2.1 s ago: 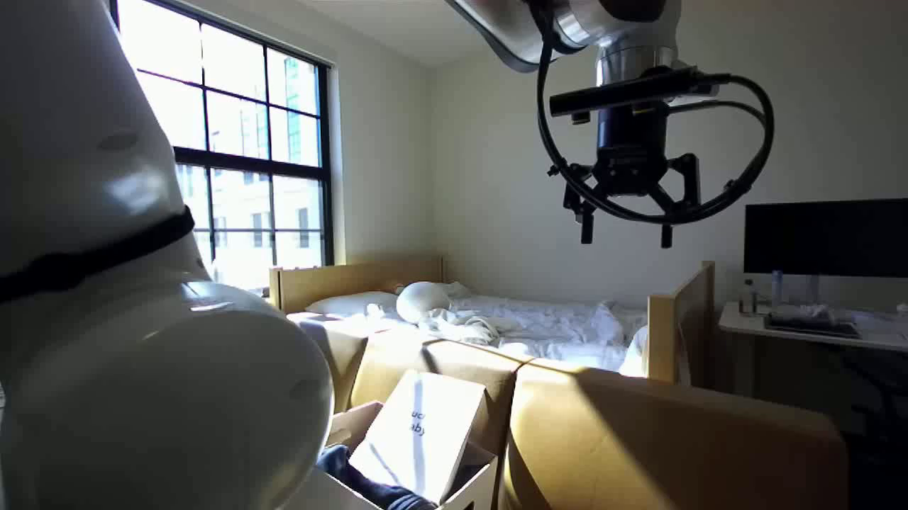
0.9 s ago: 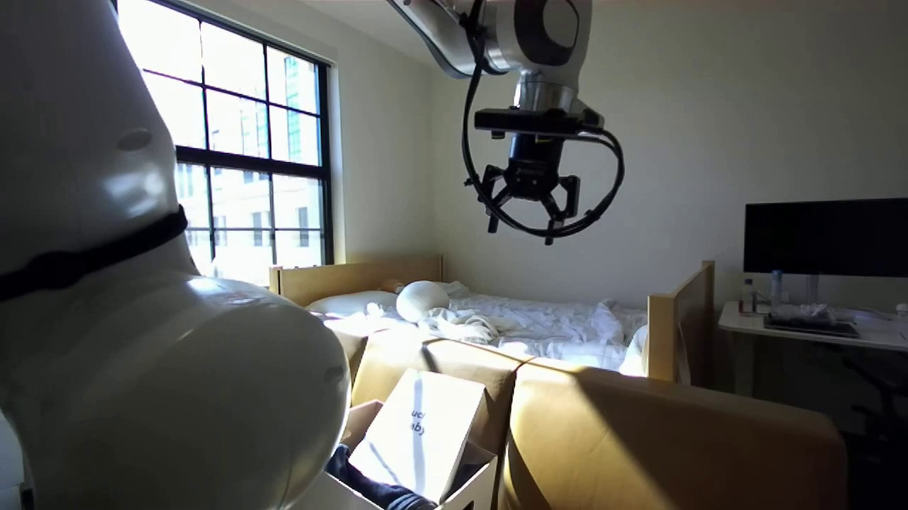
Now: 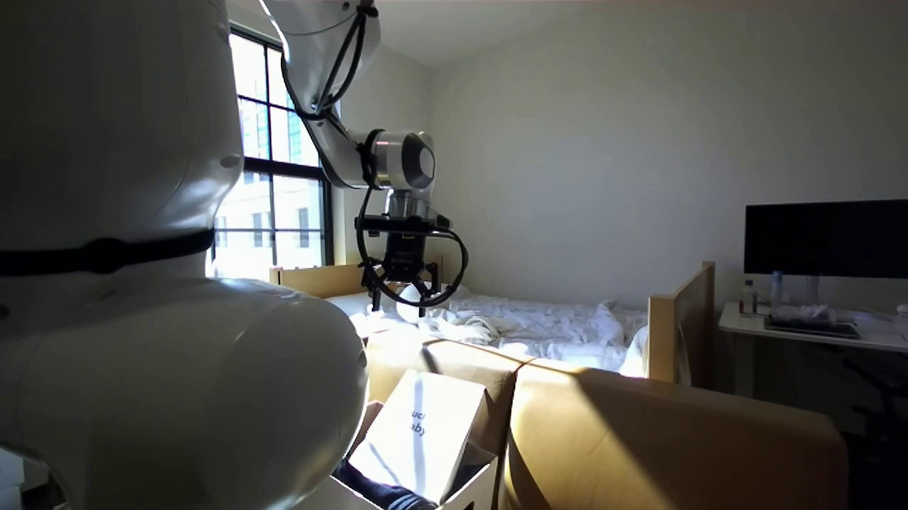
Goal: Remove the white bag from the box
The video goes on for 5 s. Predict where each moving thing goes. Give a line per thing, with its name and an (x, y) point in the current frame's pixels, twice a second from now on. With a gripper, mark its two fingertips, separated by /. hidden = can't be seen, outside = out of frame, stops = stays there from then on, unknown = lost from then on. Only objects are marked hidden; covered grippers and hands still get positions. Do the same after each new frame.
gripper: (420, 317)/(378, 312) (421, 313)/(379, 308) (403, 296)/(365, 290) (389, 334)/(362, 323) (390, 358)/(367, 348) (393, 366)/(372, 359) (393, 394)/(372, 387) (409, 388)/(393, 386) (422, 390)/(408, 394) (413, 372)/(397, 371) (422, 396)/(404, 396)

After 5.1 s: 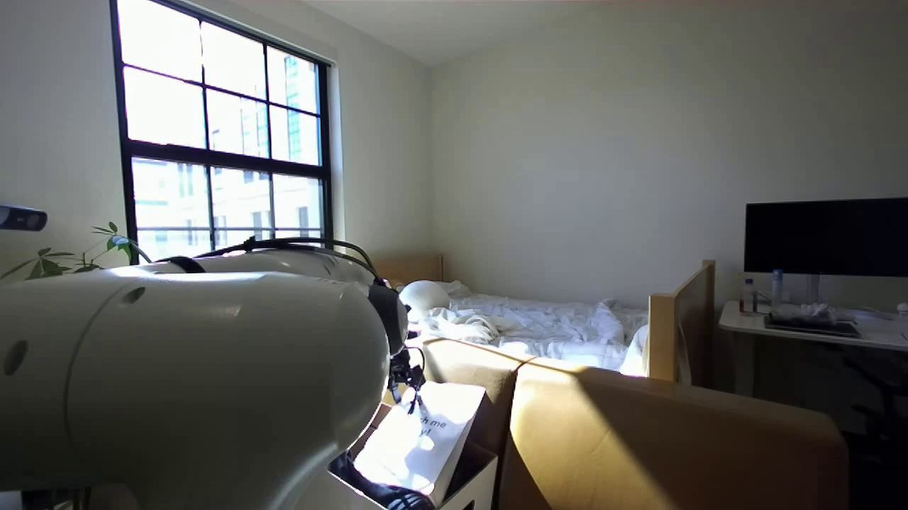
white paper bag: (418, 441) (421, 442) (432, 444) (434, 444) (433, 443) (433, 442) (434, 439) (432, 438) (433, 437) (428, 400) (423, 357)
gripper: (421, 403)/(401, 402) (422, 403)/(402, 404) (432, 397)/(417, 403) (443, 390)/(433, 395) (420, 402)/(409, 400) (417, 421)/(409, 420) (413, 414)/(411, 418) (402, 424)/(401, 425) (404, 422)/(404, 423) (400, 398)/(400, 399) (388, 339)/(389, 340)

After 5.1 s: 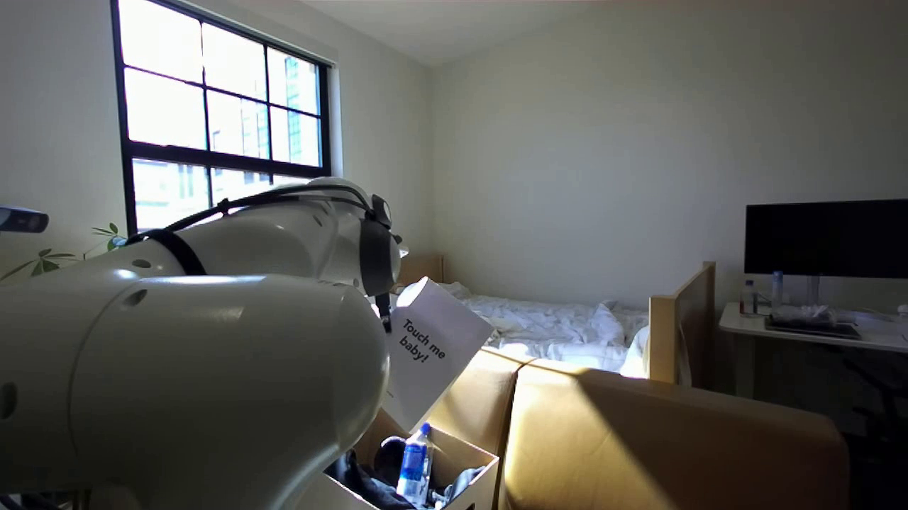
white paper bag: (423, 351) (448, 319) (488, 338) (529, 359) (568, 383) (591, 414) hidden hidden hidden hidden hidden
gripper: (389, 331)/(389, 333) (413, 296)/(414, 298) (460, 303)/(462, 307) (515, 335)/(516, 340) (524, 340)/(525, 345) (541, 382)/(546, 384) (578, 433)/(585, 435) (573, 434)/(582, 435) (564, 447)/(596, 455) (557, 439)/(606, 452) (551, 415)/(599, 426)

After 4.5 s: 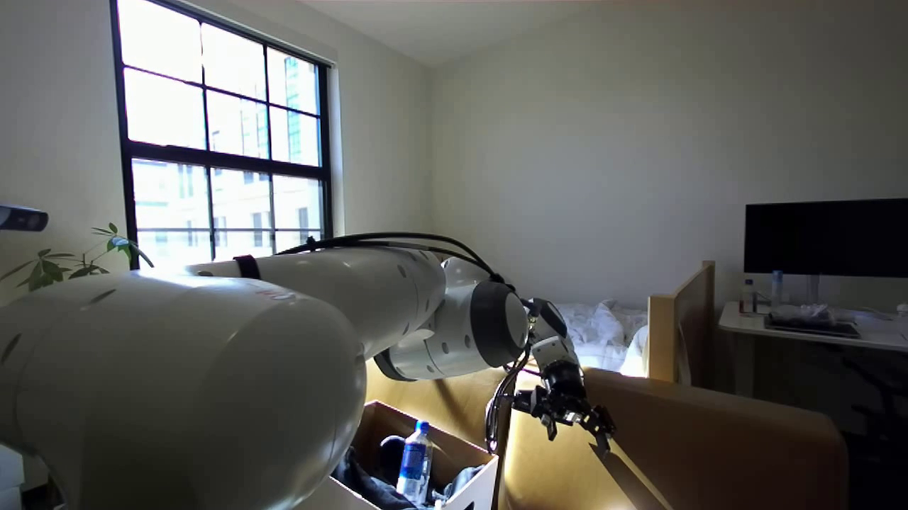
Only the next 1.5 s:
gripper: (557, 438)/(606, 451) (551, 412)/(598, 423) (530, 350)/(571, 370) (507, 313)/(533, 336)

